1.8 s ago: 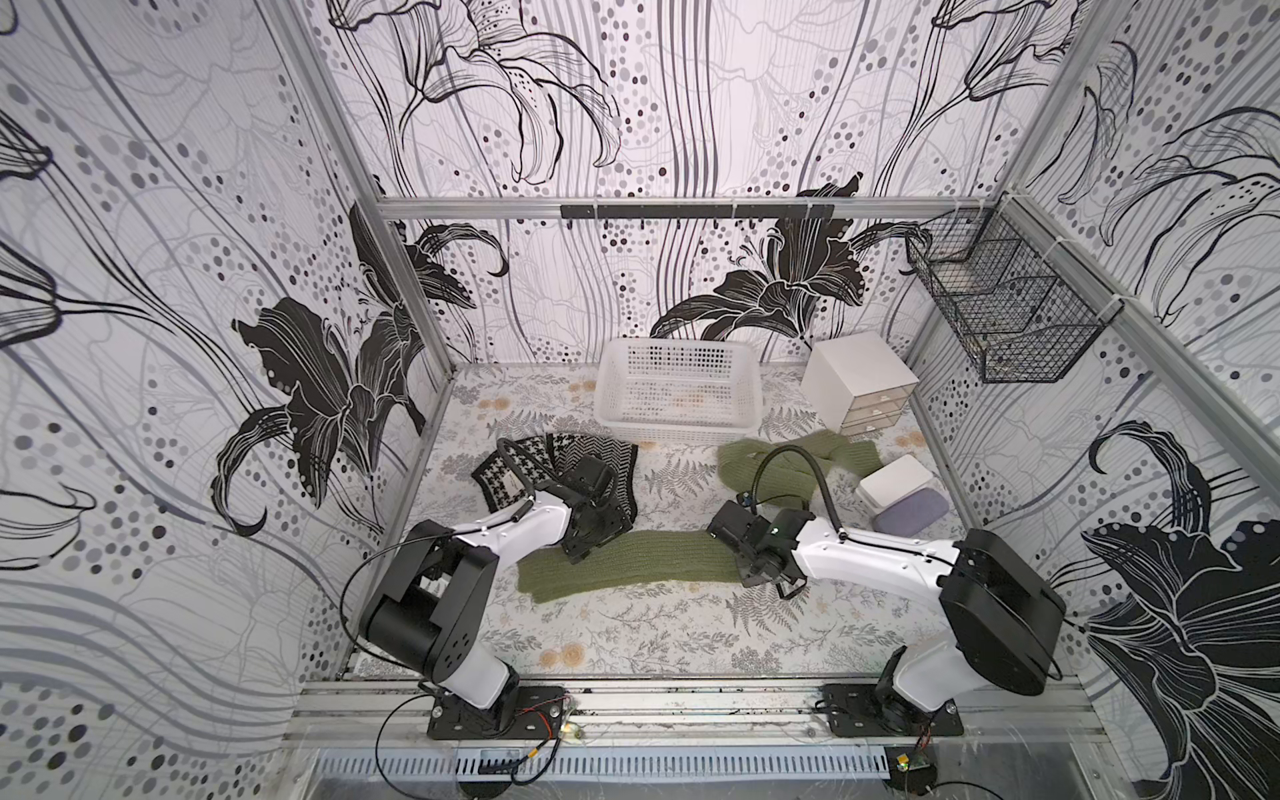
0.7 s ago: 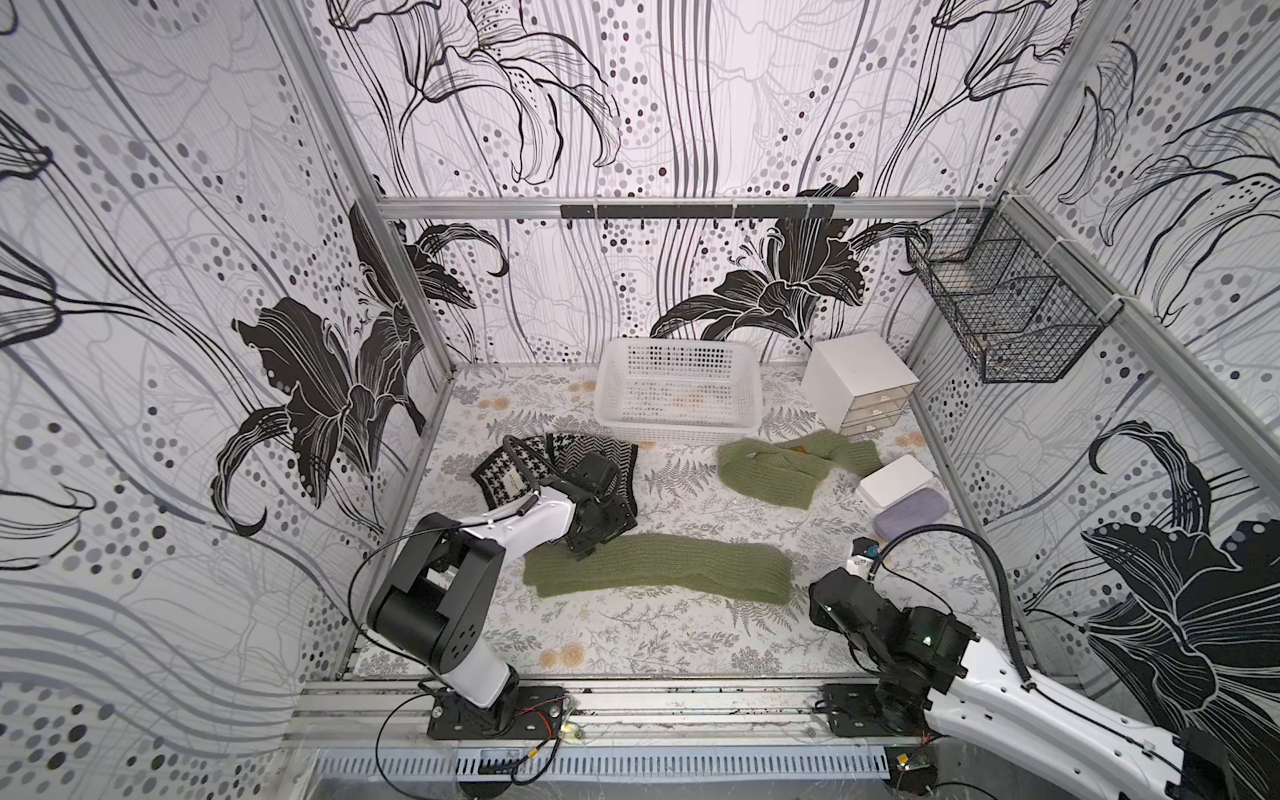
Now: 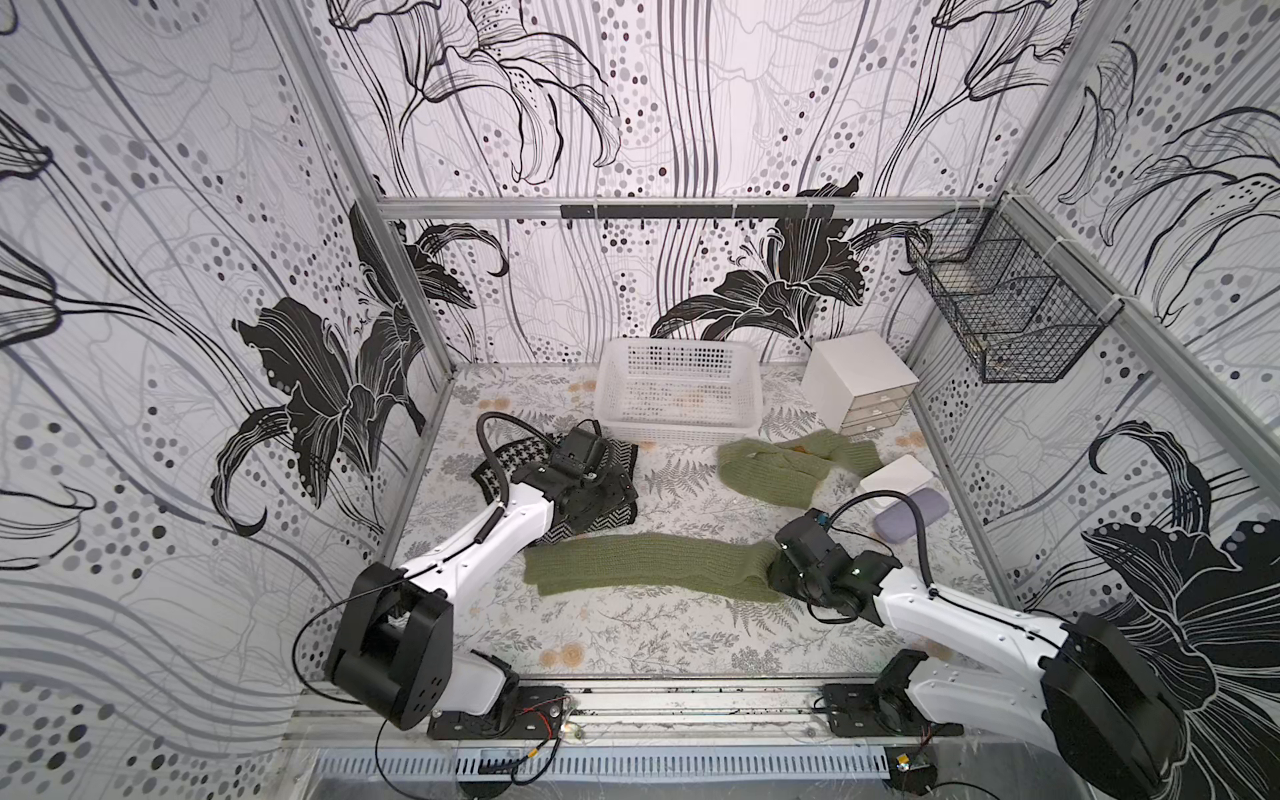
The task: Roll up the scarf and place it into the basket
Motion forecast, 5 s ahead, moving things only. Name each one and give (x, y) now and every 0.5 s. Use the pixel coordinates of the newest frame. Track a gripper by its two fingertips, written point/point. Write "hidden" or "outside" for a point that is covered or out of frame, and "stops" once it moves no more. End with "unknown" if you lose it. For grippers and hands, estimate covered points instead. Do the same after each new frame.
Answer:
green ribbed knit scarf: (656, 564) (696, 569) (711, 572) (684, 575) (674, 578) (674, 578) (674, 578) (675, 577) (684, 575) (705, 574) (706, 575)
robot's left gripper: (595, 513)/(632, 491) (575, 510)/(613, 487) (549, 493)/(585, 466) (514, 495)/(548, 464) (526, 501)/(560, 470) (653, 516)/(654, 516) (640, 570)/(640, 569) (638, 536)/(650, 531) (666, 528)/(681, 523) (717, 549)/(723, 549) (732, 562)/(733, 561)
robot's right gripper: (769, 572)/(790, 580) (828, 580)/(828, 581) (763, 527)/(763, 527) (643, 561)/(644, 561) (619, 595)/(647, 581) (732, 558)/(732, 558) (718, 555)/(718, 555) (718, 544)/(732, 543) (732, 563)/(744, 563) (765, 565)/(766, 565) (768, 569)/(769, 569)

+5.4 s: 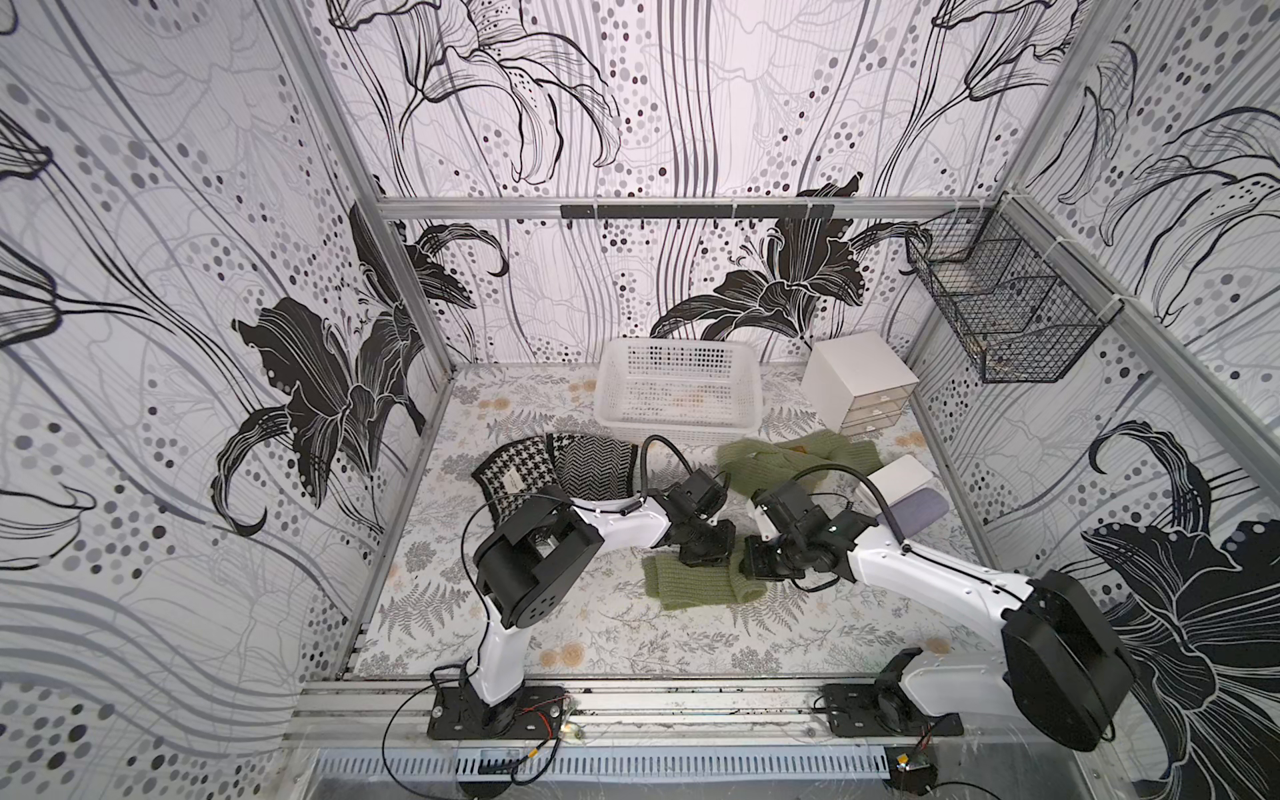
green ribbed knit scarf: (704, 576) (694, 577) (687, 578) (684, 578) (683, 579) (688, 582) (712, 586) (733, 580) stops
robot's left gripper: (733, 561)/(735, 560) (683, 528)/(689, 526) (706, 549)/(720, 546) (712, 555)/(713, 555) (707, 563)/(708, 563) (704, 567)/(705, 566) (701, 559)/(723, 554) (717, 544)/(738, 536) (731, 533)/(751, 522) (751, 535)/(751, 535) (743, 554)/(743, 553)
robot's right gripper: (741, 569)/(742, 569) (726, 572)/(727, 572) (721, 572)/(721, 572) (720, 573)/(720, 573) (727, 562)/(749, 564) (718, 579)/(720, 580) (767, 571)/(769, 571) (764, 564)/(765, 564) (758, 560)/(759, 560) (755, 559)/(761, 558) (778, 553)/(803, 552)

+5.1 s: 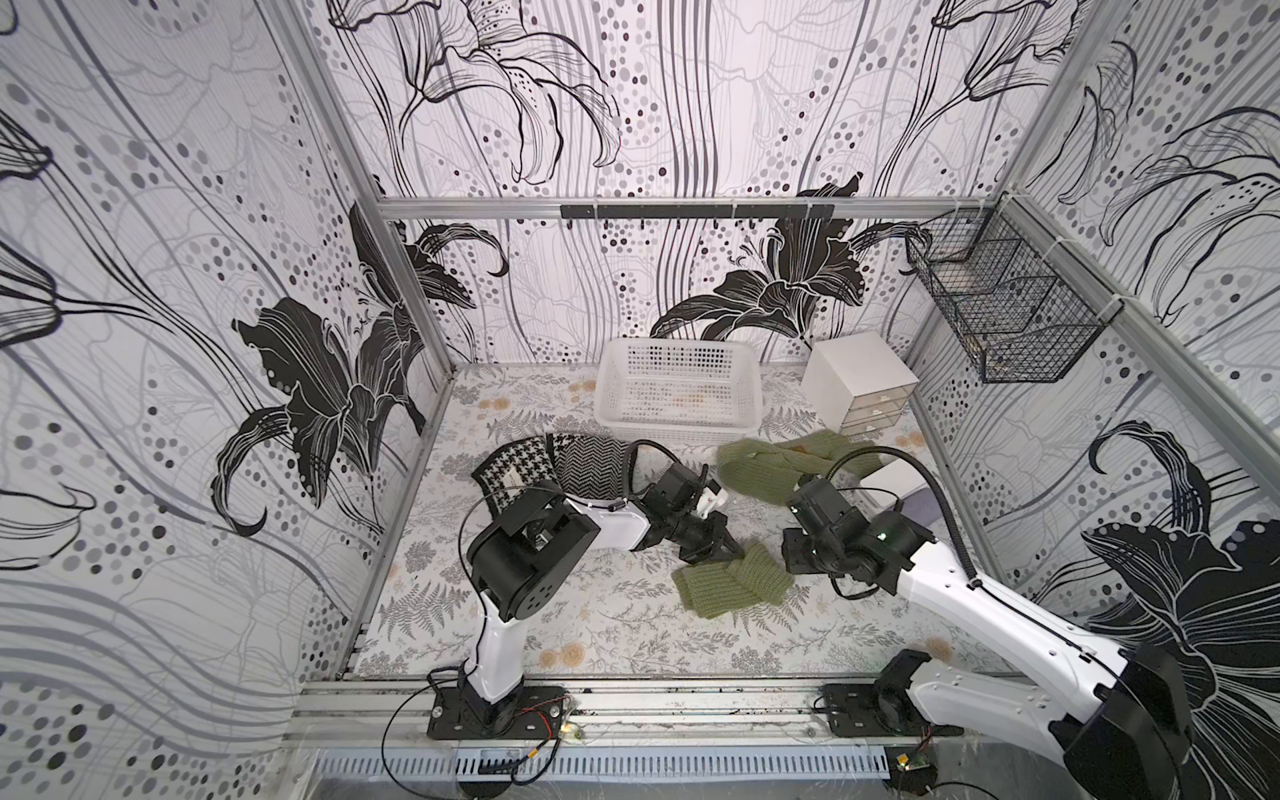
green ribbed knit scarf: (730, 580) (720, 582) (705, 586) (688, 588) (675, 585) (672, 580) (702, 582) (720, 586) (718, 572) (700, 557) (688, 548)
robot's left gripper: (742, 554)/(743, 554) (735, 551)/(735, 551) (722, 556)/(722, 556) (717, 561)/(718, 561) (714, 554)/(714, 554) (713, 551)/(713, 551) (694, 537)/(714, 535) (711, 575)/(734, 578) (707, 582)/(716, 582) (678, 563)/(695, 560) (663, 555)/(687, 553)
robot's right gripper: (783, 551)/(808, 551) (767, 563)/(790, 562) (743, 586)/(764, 586) (722, 586)/(738, 591) (711, 587)/(727, 596) (696, 581)/(696, 581) (739, 581)/(740, 581) (748, 588)/(749, 588) (724, 568)/(724, 568) (699, 561)/(700, 561) (682, 555)/(683, 555)

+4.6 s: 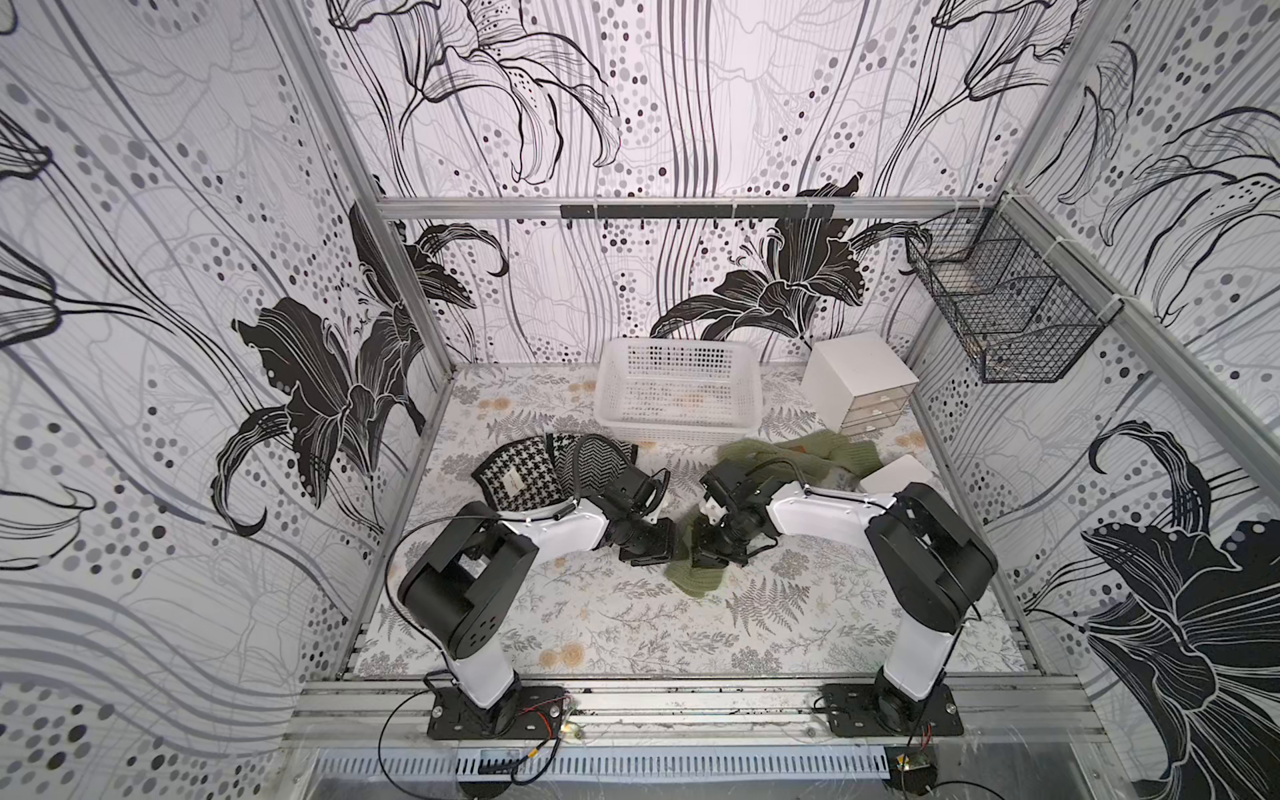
green ribbed knit scarf: (696, 554) (686, 546) (703, 538) (727, 507) (734, 500) (734, 495) (729, 482) (718, 470) (700, 439) (683, 366) (691, 386)
robot's left gripper: (668, 560)/(689, 557) (666, 558)/(685, 557) (685, 551)/(685, 551) (712, 499)/(713, 499) (706, 500)/(717, 499) (705, 502)/(720, 500) (699, 497)/(714, 494) (700, 501)/(715, 497) (653, 468)/(688, 456) (611, 467)/(645, 448) (606, 472)/(640, 452)
robot's right gripper: (692, 564)/(693, 564) (683, 552)/(685, 552) (691, 539)/(706, 544) (739, 523)/(767, 533) (747, 536)/(776, 550) (741, 519)/(762, 539) (720, 482)/(737, 501) (720, 485)/(721, 486) (707, 437)/(708, 438) (694, 355)/(695, 356) (703, 377)/(713, 389)

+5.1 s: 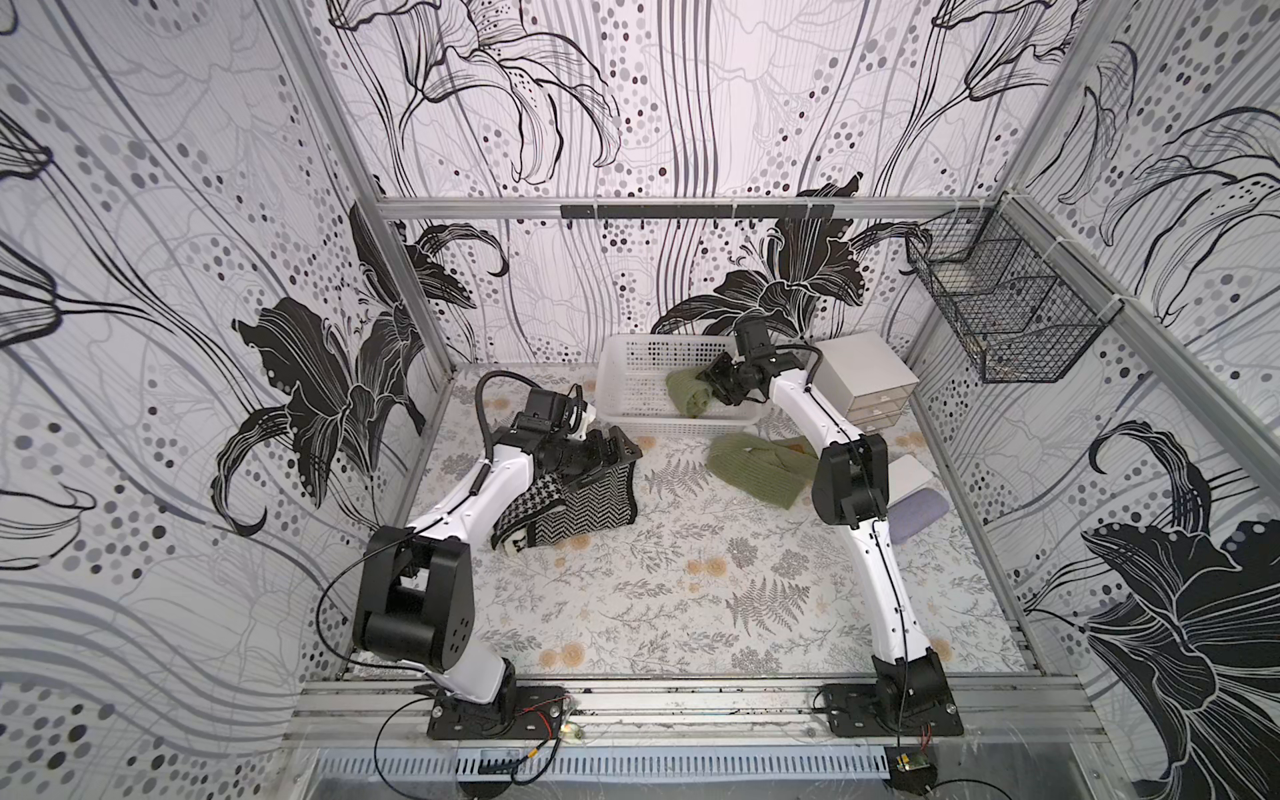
green ribbed knit scarf: (692, 390) (710, 400) stops
green scarf with brown tag: (786, 466) (788, 468) (788, 470) (786, 477) (784, 485) (707, 520) (610, 562) (716, 574) stops
robot's left gripper: (605, 473)/(640, 453) (606, 482)/(641, 463) (638, 497)/(675, 482) (653, 491)/(691, 479) (650, 494)/(688, 482) (529, 452)/(563, 423) (527, 464)/(560, 434) (596, 499)/(635, 479) (582, 570)/(628, 547) (564, 567)/(608, 541) (565, 573)/(609, 549)
robot's right gripper: (704, 373)/(716, 387) (724, 387)/(745, 411) (778, 397)/(810, 417) (780, 484)/(814, 498) (775, 527)/(776, 527) (638, 486)/(638, 486) (674, 503)/(675, 502) (780, 550)/(827, 552) (751, 567)/(776, 563) (707, 601)/(729, 592) (712, 599)/(713, 599)

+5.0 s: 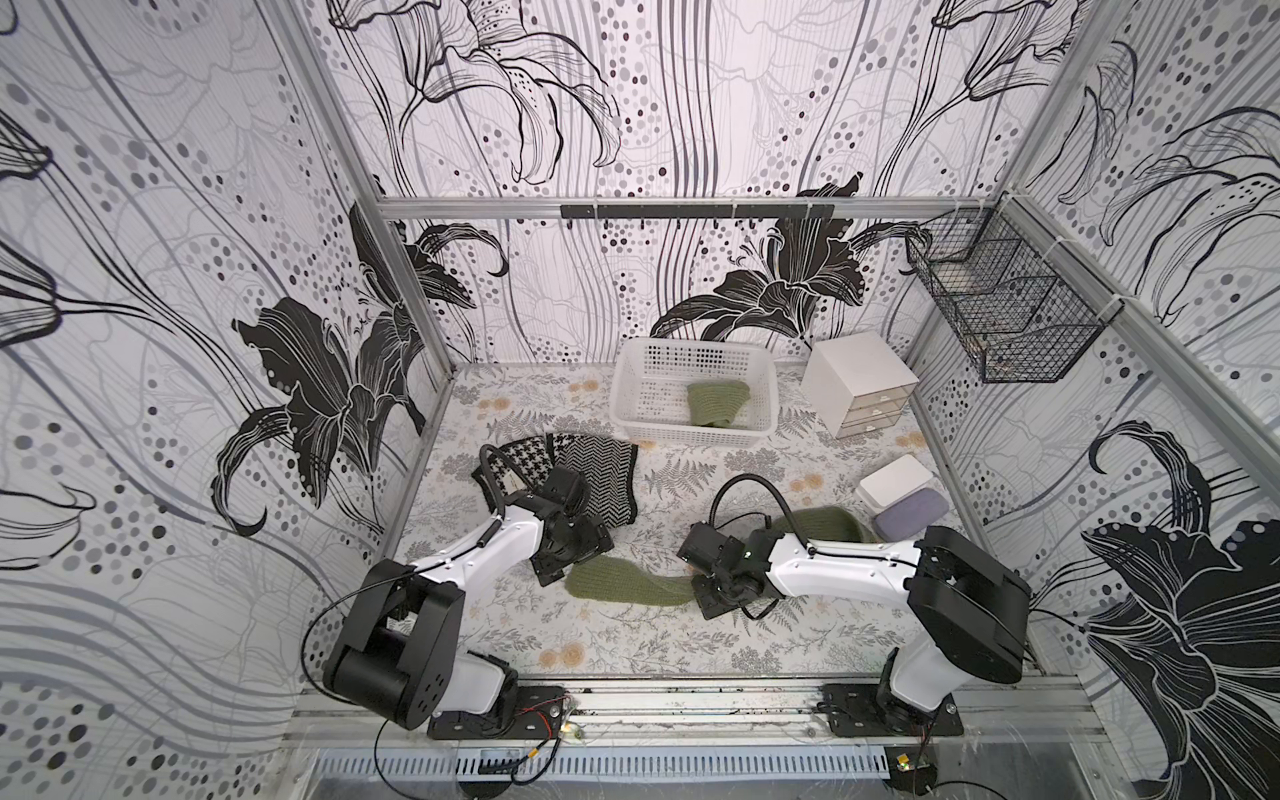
green scarf with brown tag: (716, 574) (720, 574) (678, 540) (672, 515) (689, 517) (709, 539) (751, 544) (786, 556) (800, 560) (792, 559) (768, 558)
robot's left gripper: (565, 573)/(609, 549) (589, 576)/(591, 575) (529, 460)/(530, 460) (431, 433)/(432, 433) (462, 447)/(462, 446) (548, 501)/(548, 500) (536, 502)/(585, 504) (616, 548)/(663, 553) (645, 602)/(696, 597) (652, 595)/(653, 595) (501, 544)/(561, 533)
robot's right gripper: (712, 599)/(713, 599) (720, 602)/(721, 602) (768, 508)/(768, 508) (902, 440)/(903, 440) (957, 414)/(958, 415) (927, 482)/(928, 482) (1010, 464)/(1011, 464) (991, 456)/(992, 456) (960, 455)/(961, 456) stops

